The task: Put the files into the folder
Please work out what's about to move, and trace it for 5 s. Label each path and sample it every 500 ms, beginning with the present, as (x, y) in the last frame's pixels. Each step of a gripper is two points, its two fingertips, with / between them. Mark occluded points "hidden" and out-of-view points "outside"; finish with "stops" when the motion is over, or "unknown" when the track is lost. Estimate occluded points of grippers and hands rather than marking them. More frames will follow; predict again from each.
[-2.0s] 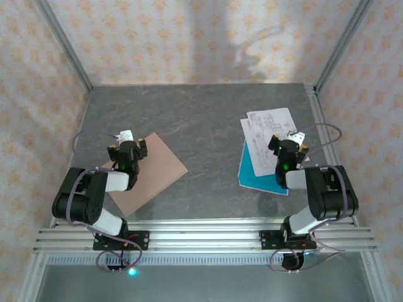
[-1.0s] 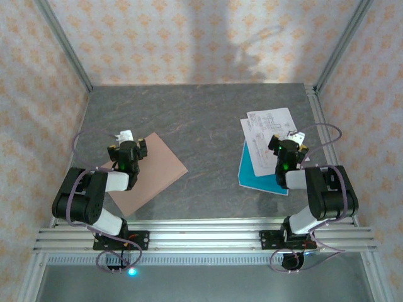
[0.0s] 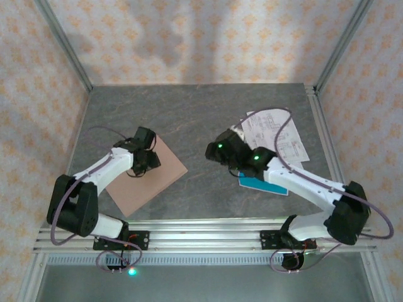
tan cardboard folder: (141, 172) (165, 162) (189, 152) (194, 150) (194, 150) (194, 150) (194, 150) (194, 150) (194, 150) (195, 149) (195, 145)
robot's left gripper: (143, 168)/(154, 163) (168, 165)/(177, 161) (200, 153)/(210, 143) (163, 169)/(175, 158) (158, 177)/(170, 167) (157, 177)/(170, 167) (165, 174)/(174, 164) (165, 174)/(174, 165) (169, 171)/(176, 163) (171, 168)/(178, 161) (180, 160)/(184, 155)
robot's right gripper: (212, 149)/(228, 154) (207, 167)/(223, 171) (229, 157)/(244, 166) (210, 146)/(223, 155) (206, 147)/(219, 156) stops

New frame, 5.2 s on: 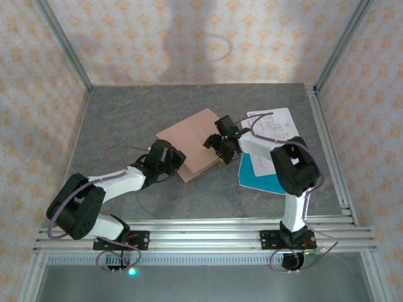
tan cardboard folder: (195, 144) (195, 144) (196, 145) (197, 146) (197, 147) (195, 148) (189, 148) (178, 149) (175, 154) stops
robot's left gripper: (184, 157)/(185, 157) (184, 157)/(184, 157) (174, 165)/(185, 155) (180, 154)/(202, 164) (189, 153)/(189, 153) (178, 152)/(178, 152) (168, 151)/(168, 151) (122, 170)/(132, 164) (122, 184)/(131, 174) (147, 168)/(155, 162) (183, 164)/(191, 162)
robot's right gripper: (207, 148)/(220, 158) (209, 143)/(218, 152) (211, 138)/(211, 138) (209, 133)/(209, 133) (208, 133)/(208, 134) (225, 134)/(235, 146) (199, 152)/(205, 157) (210, 156)/(216, 160) (211, 156)/(218, 160) (228, 158)/(236, 160) (239, 178)/(246, 179)

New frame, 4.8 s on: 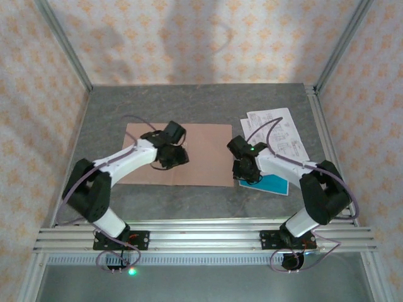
tan cardboard folder: (177, 155) (177, 155) (177, 155) (177, 155) (177, 155) (178, 155) (178, 155) (184, 156) (193, 157) (201, 158) (205, 159)
white sheet with dense drawings: (277, 137) (277, 137) (277, 137) (277, 137) (276, 137) (273, 137) (273, 137) (272, 137) (262, 137) (250, 137) (245, 136)
white sheet with light drawings: (271, 145) (271, 145) (271, 145) (271, 144) (270, 144) (266, 145) (265, 145) (264, 144) (255, 145) (244, 145) (239, 145)
blue booklet: (266, 164) (266, 164) (266, 164) (266, 164) (264, 163) (260, 163) (259, 163) (257, 162) (253, 163) (249, 163) (247, 163)
robot's left gripper: (176, 164)/(184, 161) (185, 169)/(193, 168) (186, 172)/(193, 172) (187, 173)/(193, 172) (189, 172)/(195, 172) (193, 171)/(202, 171) (173, 144)/(186, 141) (175, 150)/(186, 148) (194, 152)/(205, 149) (197, 151)/(207, 145) (211, 139)/(221, 133)
robot's right gripper: (239, 177)/(246, 178) (238, 179)/(245, 180) (238, 180)/(244, 180) (238, 180)/(240, 180) (238, 175)/(238, 175) (228, 173)/(237, 173) (266, 142)/(276, 151) (267, 146)/(276, 155) (252, 148)/(262, 155) (240, 147)/(251, 153) (252, 138)/(262, 146)

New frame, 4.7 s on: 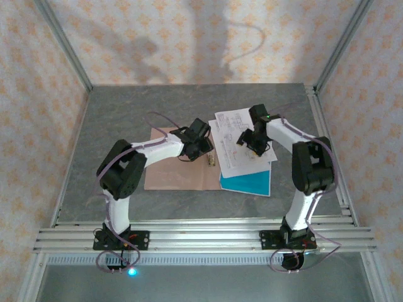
white sheet with dense drawings: (245, 137) (245, 136) (244, 136) (244, 136) (240, 136) (237, 136) (204, 147) (191, 152) stops
robot's left gripper: (198, 153)/(208, 147) (219, 139)/(229, 134) (222, 147)/(232, 142) (224, 148)/(234, 144) (227, 148)/(232, 145) (225, 145)/(225, 145) (181, 155)/(181, 155) (174, 161)/(174, 161) stops
robot's right gripper: (241, 146)/(253, 152) (259, 138)/(269, 146) (260, 146)/(269, 153) (259, 146)/(268, 153) (258, 146)/(267, 153) (256, 137)/(269, 148) (237, 136)/(249, 145) (209, 138)/(220, 144) (202, 134)/(212, 139) (200, 137)/(209, 141) (197, 140)/(205, 144)

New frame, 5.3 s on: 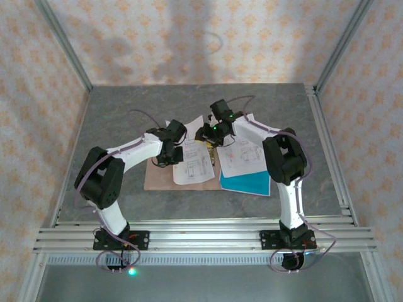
white sheet with dense drawings: (191, 151) (189, 150) (191, 149) (210, 144) (220, 141) (215, 145) (211, 146) (204, 150) (197, 154) (194, 152) (190, 154)
robot's left gripper: (173, 161)/(173, 161) (174, 159)/(174, 159) (173, 158)/(174, 158) (154, 165)/(161, 163) (145, 178)/(146, 177) (145, 178)/(145, 178) (145, 179)/(145, 179) (145, 180)/(145, 180) stops
robot's right gripper: (196, 141)/(203, 144) (194, 149)/(199, 150) (202, 152)/(202, 152) (220, 147)/(220, 147) (228, 146)/(228, 146) (224, 150)/(224, 150) (218, 152)/(218, 152) (212, 153)/(212, 153) (205, 159)/(205, 159) (204, 153)/(204, 153) (201, 156)/(201, 156)

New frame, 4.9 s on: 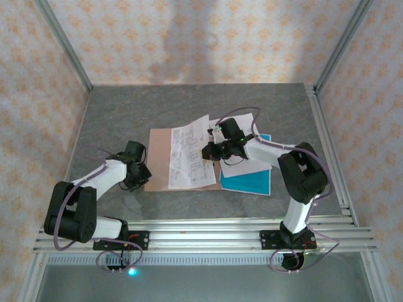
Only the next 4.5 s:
white sheet with dense drawings: (191, 155) (184, 153) (178, 155) (176, 154) (173, 154) (171, 155) (171, 157) stops
robot's right gripper: (202, 156)/(202, 156) (195, 154)/(195, 154) (190, 156)/(190, 156) (187, 155)/(187, 155) (184, 157)/(184, 157) (183, 157)/(183, 157) (182, 160)/(182, 160) (183, 161)/(183, 161) (183, 161)/(183, 161) (186, 163)/(186, 163)

